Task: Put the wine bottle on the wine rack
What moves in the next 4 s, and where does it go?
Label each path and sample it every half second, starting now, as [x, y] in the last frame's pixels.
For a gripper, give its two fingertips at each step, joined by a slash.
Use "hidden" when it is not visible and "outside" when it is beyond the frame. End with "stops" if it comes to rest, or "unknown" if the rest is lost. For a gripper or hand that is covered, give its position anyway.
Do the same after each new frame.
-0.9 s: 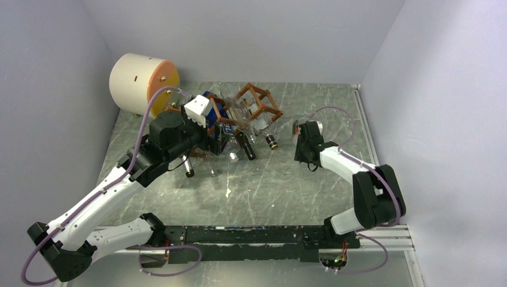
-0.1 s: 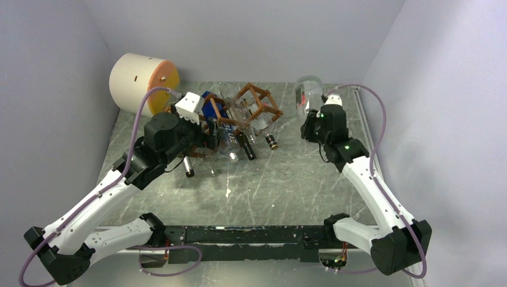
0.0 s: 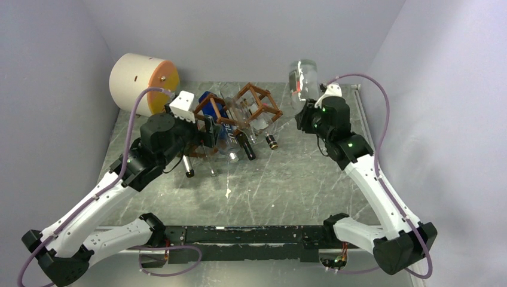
clear glass wine bottle: [304, 86] [242, 89] [208, 94] [199, 101] [196, 110] [195, 114] stops
robot's left gripper: [195, 117]/[219, 125] [169, 107]/[196, 112] [147, 111]/[173, 103] [129, 118]/[154, 110] [144, 113]/[172, 110] [142, 114]/[171, 111] [147, 114]/[176, 113] [145, 113]/[174, 114] [110, 110]/[144, 111]
robot's right gripper: [297, 116]/[305, 117] [243, 113]/[250, 112] [204, 124]/[212, 123] [191, 132]/[198, 133] [192, 136]/[199, 137] [192, 140]/[200, 140] [186, 132]/[206, 134] [209, 124]/[231, 123] [284, 110]/[309, 116]

